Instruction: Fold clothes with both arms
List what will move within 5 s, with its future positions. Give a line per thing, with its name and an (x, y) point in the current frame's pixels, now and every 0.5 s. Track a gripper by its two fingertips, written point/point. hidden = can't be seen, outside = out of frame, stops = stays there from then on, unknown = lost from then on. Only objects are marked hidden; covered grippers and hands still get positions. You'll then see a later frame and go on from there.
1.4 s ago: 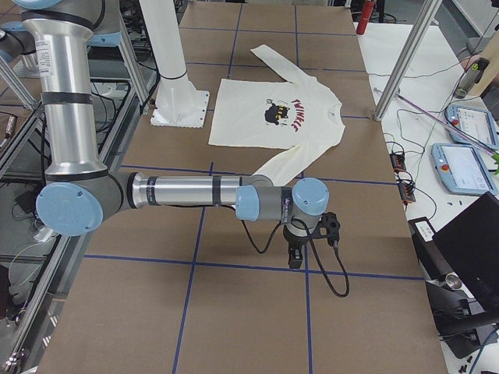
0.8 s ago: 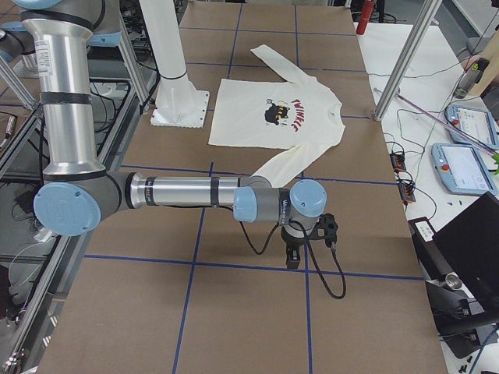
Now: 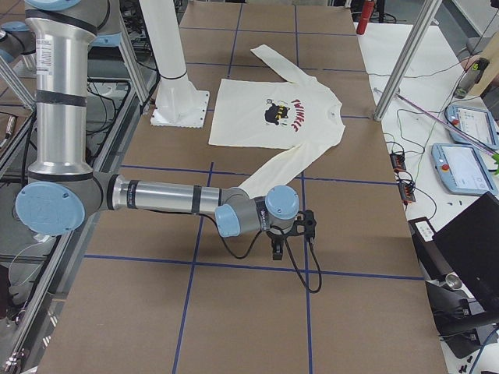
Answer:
robot's right gripper: (277, 229)/(277, 254) (267, 204)/(262, 226) (259, 193)/(250, 209) (245, 199)/(239, 212) (239, 206)/(233, 218) (242, 210)/(238, 218) (242, 211)/(242, 211) (254, 177)/(254, 177) (287, 111)/(287, 111) (304, 78)/(304, 78) (300, 73)/(300, 73)

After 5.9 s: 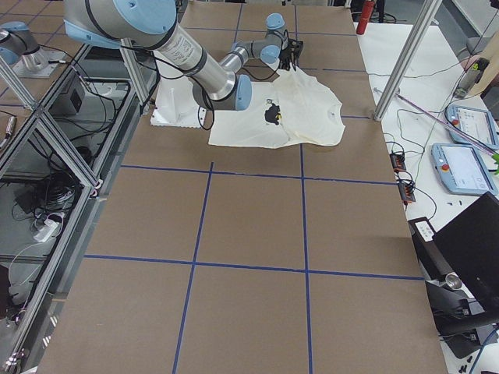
robot's left gripper: (289, 2)/(284, 7) (288, 4)/(284, 8) (283, 20)/(281, 23) (271, 38)/(271, 42) (266, 43)/(265, 46) (265, 44)/(264, 48) (264, 45)/(264, 48) (264, 47)/(263, 47) (262, 46)/(262, 46) (278, 52)/(278, 52) (295, 70)/(296, 70)
robot's right gripper: (289, 69)/(288, 70) (290, 60)/(286, 70) (293, 57)/(286, 71) (290, 84)/(282, 99) (289, 89)/(281, 105) (289, 89)/(281, 105) (289, 89)/(280, 105) (287, 88)/(279, 103) (286, 86)/(277, 102) (287, 98)/(278, 115) (290, 108)/(281, 126)

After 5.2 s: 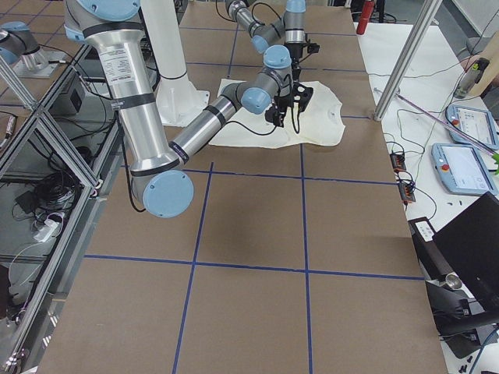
robot's left gripper: (294, 87)/(294, 87) (286, 113)/(286, 113) (285, 116)/(285, 117) (274, 94)/(276, 95) (270, 74)/(271, 76) stops
robot's right gripper: (291, 108)/(282, 126) (291, 108)/(282, 126) (291, 108)/(282, 126) (279, 107)/(270, 124) (242, 112)/(231, 125) (218, 129)/(206, 140) (213, 137)/(202, 146) (211, 140)/(203, 147) (212, 141)/(206, 146) (212, 142)/(208, 146) (211, 140)/(211, 140)

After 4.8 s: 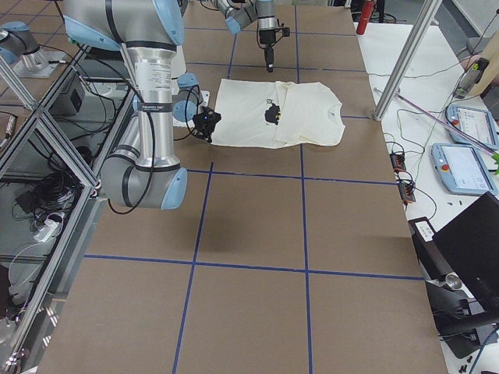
robot's left gripper: (270, 72)/(271, 73) (265, 72)/(267, 74) (243, 71)/(244, 75) (231, 76)/(233, 80) (226, 78)/(229, 82) (225, 78)/(227, 83) (223, 79)/(225, 83) (223, 80)/(224, 83) (222, 81)/(222, 82) (218, 73)/(218, 73) (221, 62)/(221, 62)
robot's right gripper: (210, 143)/(210, 143) (213, 137)/(213, 137) (216, 137)/(216, 137) (216, 137)/(216, 137) (215, 137)/(215, 137) (215, 137)/(215, 137) (215, 137)/(215, 137) (215, 137)/(215, 137) (215, 137)/(215, 137) (207, 129)/(207, 129) (215, 122)/(215, 122)

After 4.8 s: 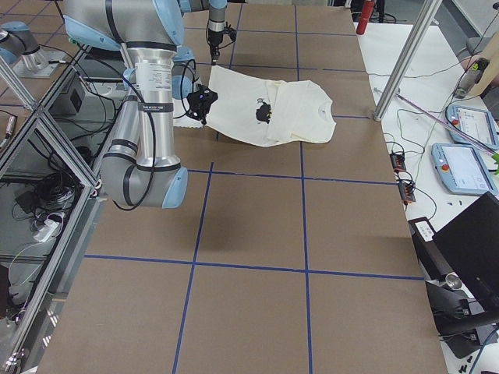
cream long-sleeved shirt: (269, 109) (279, 110) (289, 111) (296, 111) (300, 111) stops
robot's left gripper: (215, 65)/(215, 65) (245, 65)/(245, 65) (282, 62)/(282, 62) (303, 66)/(303, 66) (310, 75)/(310, 75) (311, 75)/(312, 76) (312, 73)/(314, 75) (311, 65)/(312, 67) stops
robot's right gripper: (207, 124)/(207, 124) (237, 118)/(237, 118) (278, 123)/(278, 123) (308, 132)/(308, 132) (319, 137)/(319, 137) (325, 139)/(325, 139) (326, 135)/(325, 136) (303, 130)/(298, 138) (278, 136)/(269, 145) (275, 137)/(266, 145) (275, 141)/(266, 148)

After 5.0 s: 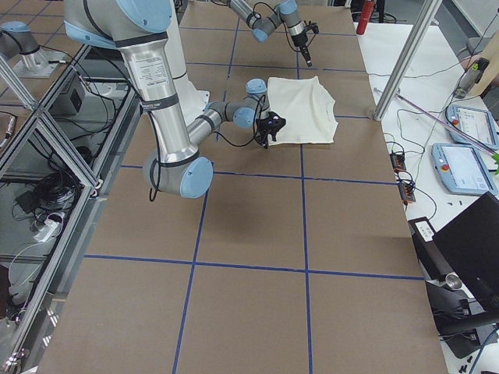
cream long-sleeved shirt: (302, 111) (302, 111) (293, 114) (270, 123) (256, 127) (242, 130) (242, 130) (242, 130) (242, 130) (257, 123) (271, 116)
robot's left gripper: (310, 65)/(311, 67) (310, 64)/(311, 66) (310, 64)/(311, 66) (301, 63)/(302, 65) (279, 75)/(281, 77) (260, 85)/(264, 88) (255, 89)/(259, 92) (254, 90)/(257, 93) (258, 91)/(258, 91) (279, 81)/(279, 81) (318, 79)/(318, 79)
robot's right gripper: (275, 141)/(266, 148) (271, 143)/(270, 144) (262, 139)/(262, 139) (217, 124)/(217, 124) (192, 120)/(189, 122) (221, 116)/(207, 125) (244, 114)/(230, 126) (247, 115)/(233, 127) (247, 116)/(233, 127) (248, 116)/(234, 127) (250, 110)/(236, 122)

